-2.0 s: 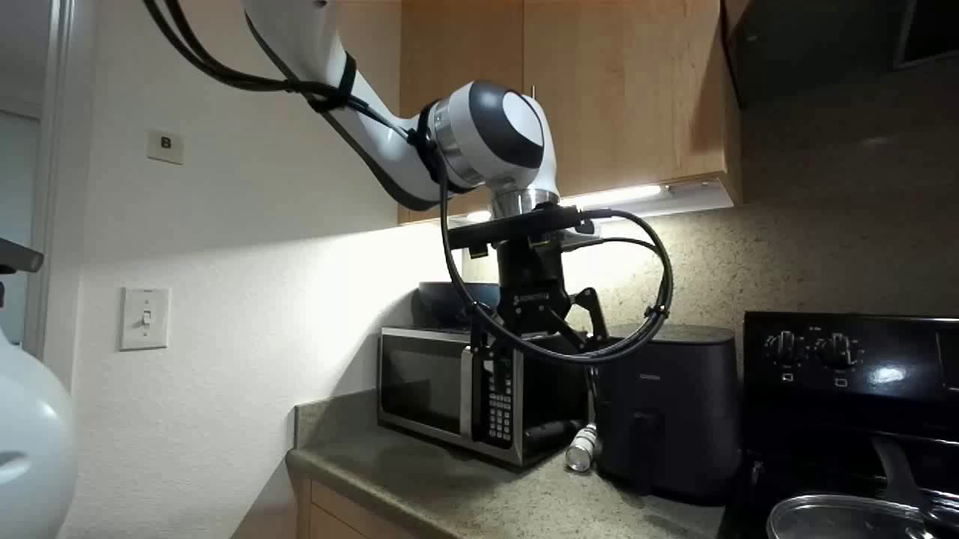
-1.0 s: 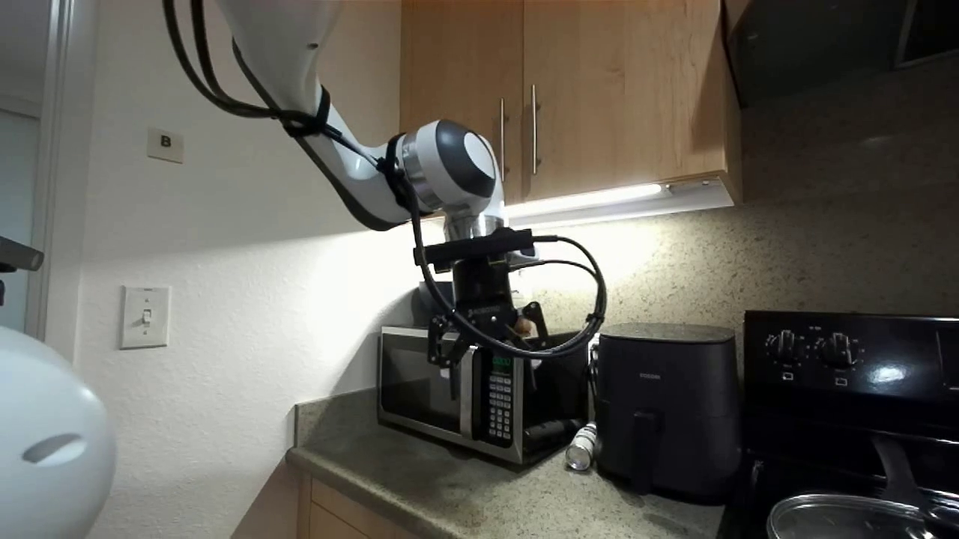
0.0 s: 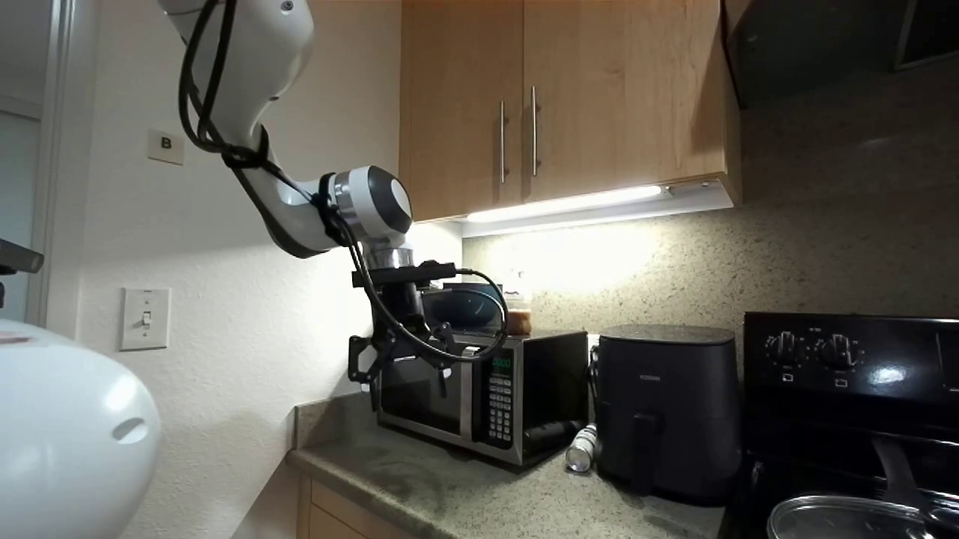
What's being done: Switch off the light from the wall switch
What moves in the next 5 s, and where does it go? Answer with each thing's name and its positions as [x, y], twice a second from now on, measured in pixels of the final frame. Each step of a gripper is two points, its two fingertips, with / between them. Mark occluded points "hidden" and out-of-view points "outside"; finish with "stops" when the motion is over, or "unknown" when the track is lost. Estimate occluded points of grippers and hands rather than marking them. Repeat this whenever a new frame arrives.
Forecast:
gripper: [444, 397]/[381, 411] [385, 404]/[328, 420] [362, 410]/[310, 424] [344, 401]/[296, 415] [316, 374]/[273, 388] [306, 378]/[262, 393] [242, 394]/[196, 409] [239, 391]/[193, 406] [234, 349]/[189, 363] [240, 332]/[194, 345] [226, 344]/[177, 355]

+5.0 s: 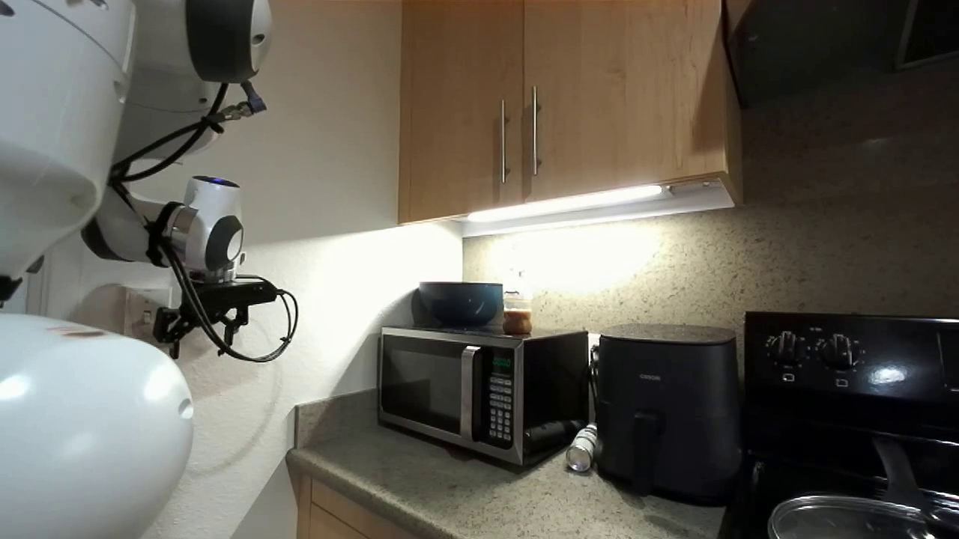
gripper: [226, 344]/[177, 355] [219, 336]/[166, 347] [206, 332]/[154, 341] [205, 332]/[153, 340] [206, 331]/[154, 341] [209, 322]/[158, 334] [212, 309]/[162, 321] [220, 285]/[170, 297] [215, 316]/[160, 324] [216, 325]/[160, 330] [202, 328]/[146, 333]

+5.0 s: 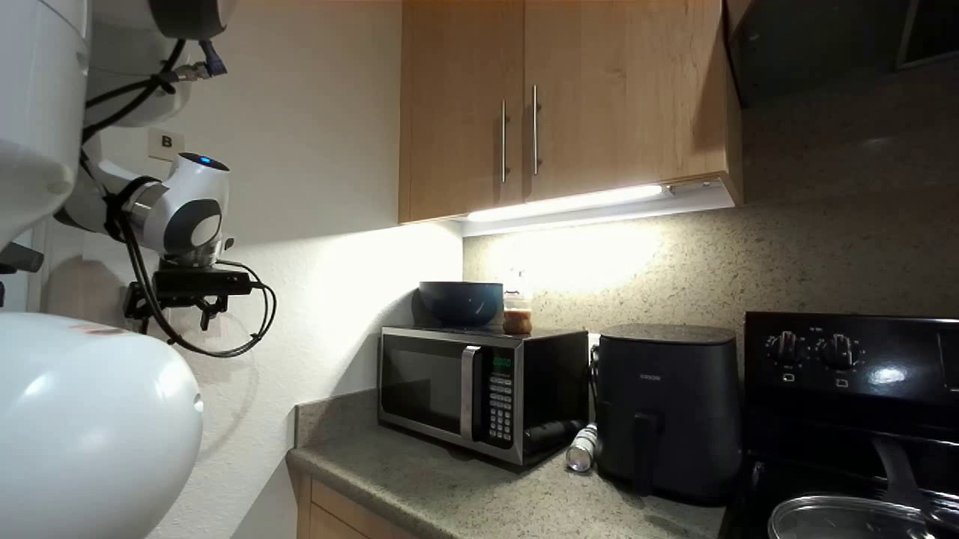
gripper: [202, 328]/[146, 333] [199, 326]/[144, 332] [201, 327]/[146, 332] [230, 343]/[177, 345] [218, 351]/[163, 351] [196, 325]/[139, 326] [194, 316]/[137, 315] [206, 338]/[150, 333] [213, 347]/[158, 342] stops

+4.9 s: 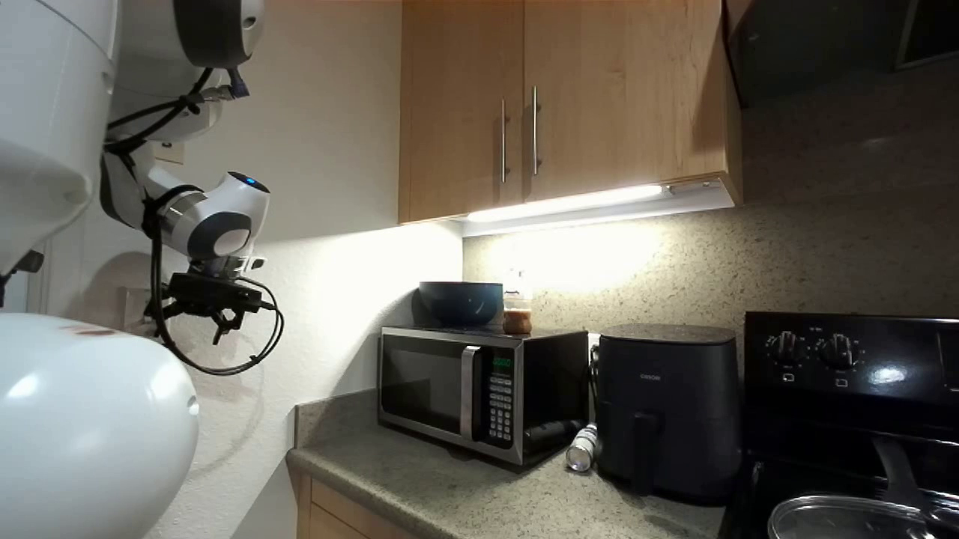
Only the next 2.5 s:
gripper: [213, 342]/[160, 335] [206, 343]/[153, 334] [207, 341]/[153, 333] [196, 281]/[140, 272] [174, 238]/[113, 227] [200, 232]/[140, 224]

